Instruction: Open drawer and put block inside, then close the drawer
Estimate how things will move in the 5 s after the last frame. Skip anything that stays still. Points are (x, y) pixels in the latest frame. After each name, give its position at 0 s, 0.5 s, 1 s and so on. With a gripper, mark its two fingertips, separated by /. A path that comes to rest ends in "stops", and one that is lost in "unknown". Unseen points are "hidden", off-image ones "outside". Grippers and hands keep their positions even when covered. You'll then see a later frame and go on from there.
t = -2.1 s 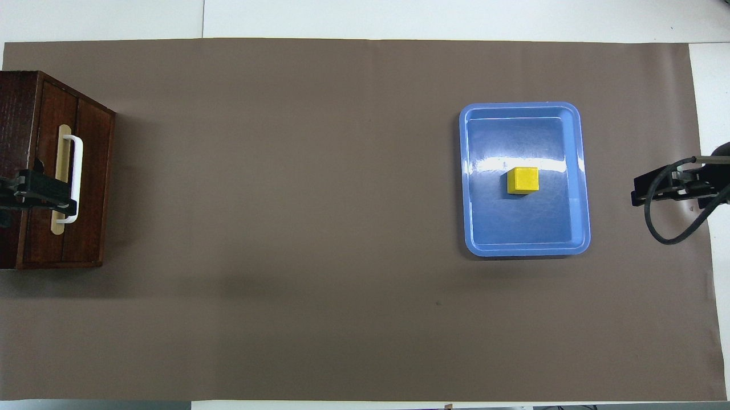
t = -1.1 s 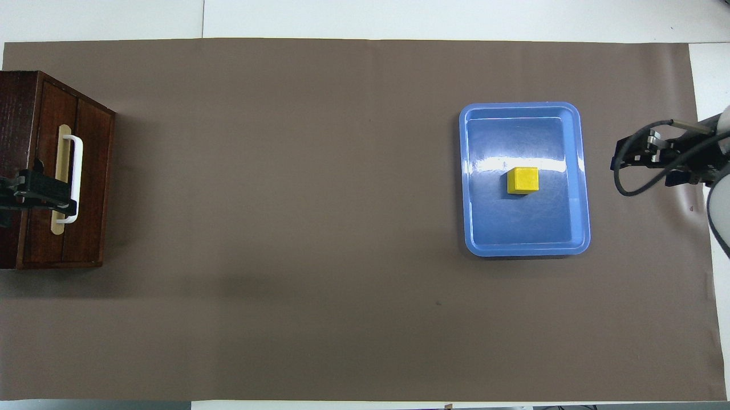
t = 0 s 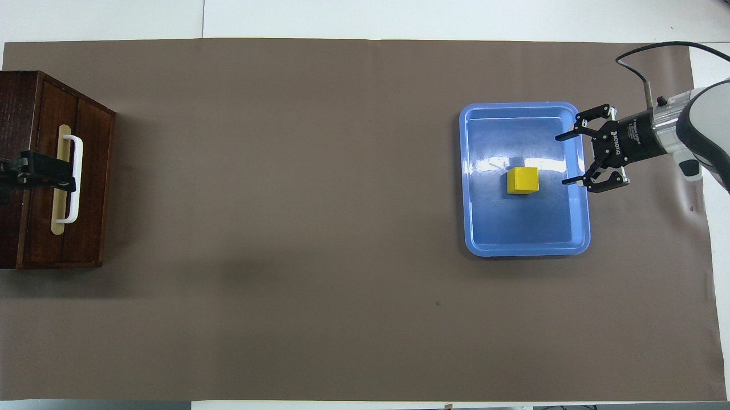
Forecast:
yellow block: (522, 180) (522, 180) (522, 180) (522, 181) (522, 182) (521, 185) (520, 188) (521, 185) (505, 160) (396, 154) (345, 167)
wooden drawer with white handle: (48, 174) (48, 174) (48, 174) (48, 174) (48, 174) (56, 174) (62, 174) (65, 174) (75, 174) (84, 174) (86, 174)
robot's left gripper: (68, 186)/(5, 199) (86, 183)/(25, 187) (122, 167)/(68, 167) (124, 163)/(71, 160) (128, 159)/(77, 155) (154, 154)/(103, 152) (159, 153)/(110, 153) (169, 152)/(119, 153) (194, 153)/(146, 155) (199, 153)/(151, 156) (198, 143)/(149, 149)
robot's right gripper: (562, 180)/(556, 140) (553, 191)/(548, 153) (544, 197)/(541, 159) (535, 200)/(534, 163) (525, 207)/(524, 171) (524, 205)/(523, 174) (522, 201)/(521, 178) (524, 191)/(523, 168) (484, 163)/(482, 138) (401, 170)/(399, 145) (354, 183)/(352, 158)

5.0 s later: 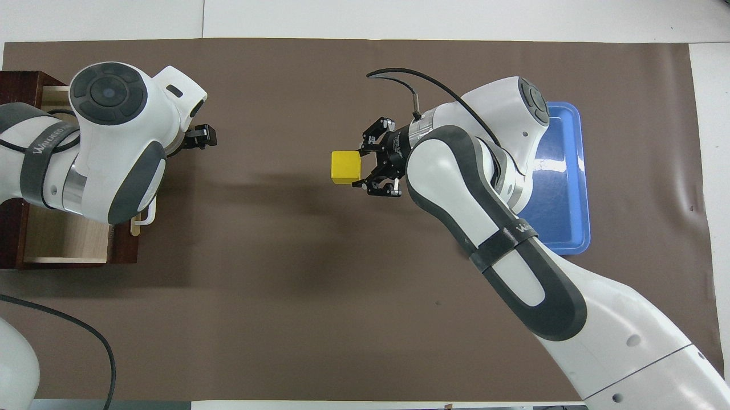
yellow block: (346, 166) (331, 173) (325, 173) (325, 173) (326, 172) (327, 170) (327, 169) (326, 169) (296, 161) (250, 150) (115, 127)
robot's left gripper: (198, 144)/(149, 149) (194, 120)/(150, 147) (220, 112)/(209, 160) (311, 140)/(308, 186) (316, 141)/(314, 186) (318, 156)/(316, 182) (318, 156)/(316, 182) (316, 155)/(314, 181) (314, 153)/(313, 179) (258, 140)/(256, 169) (91, 108)/(89, 141)
robot's right gripper: (355, 183)/(353, 157) (339, 187)/(337, 161) (336, 189)/(333, 163) (336, 189)/(333, 163) (336, 188)/(333, 162) (337, 184)/(335, 159) (337, 184)/(335, 158) (336, 183)/(333, 158) (339, 187)/(335, 151) (374, 177)/(369, 135) (498, 168)/(472, 126)

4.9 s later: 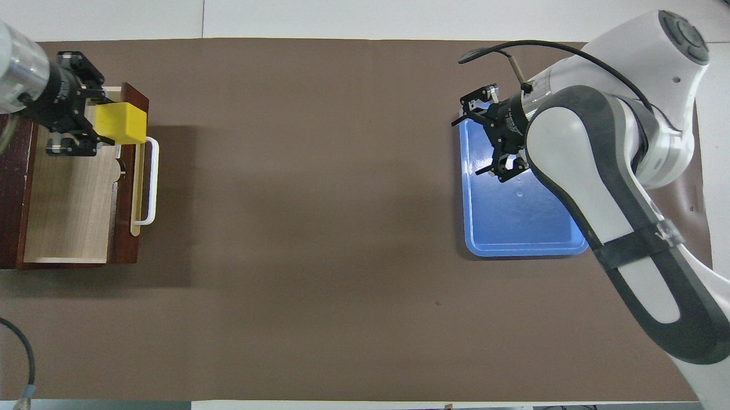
yellow block: (121, 123) (86, 144) (81, 161) (92, 174) (96, 179) (96, 179) (78, 179) hidden hidden hidden hidden
wooden drawer with white handle: (86, 174) (86, 174) (86, 174) (86, 174) (86, 174) (86, 174) (80, 175) (55, 176) (47, 176) stops
robot's left gripper: (122, 110)/(120, 142) (34, 117)/(31, 148) (75, 153)/(72, 181) (84, 163)/(81, 192) (88, 128)/(82, 179) (145, 145)/(138, 192) (126, 149)/(120, 191) (56, 150)/(50, 195) (50, 148)/(42, 196) (67, 161)/(29, 202) (70, 205)/(11, 226)
robot's right gripper: (475, 169)/(454, 125) (603, 163)/(555, 133) (684, 188)/(623, 175) (676, 181)/(615, 183) (675, 181)/(614, 184) (676, 178)/(614, 180) (675, 180)/(613, 180) (672, 185)/(610, 183) stops

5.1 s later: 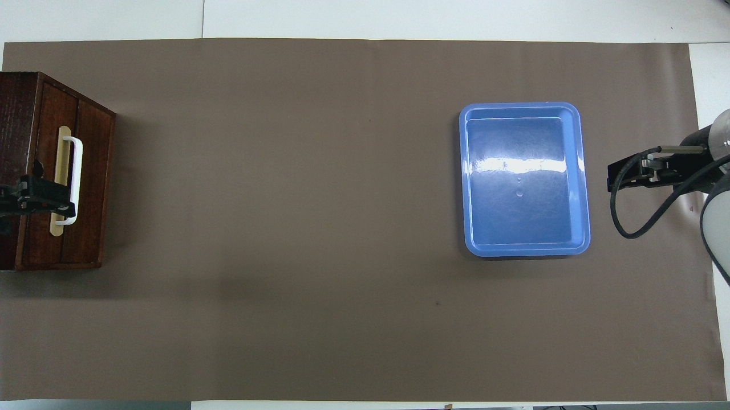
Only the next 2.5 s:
robot's left gripper: (68, 209)/(8, 227) (73, 196)/(12, 200) (84, 196)/(23, 197) (74, 202)/(12, 202) (70, 199)/(7, 198) (76, 196)/(15, 196)

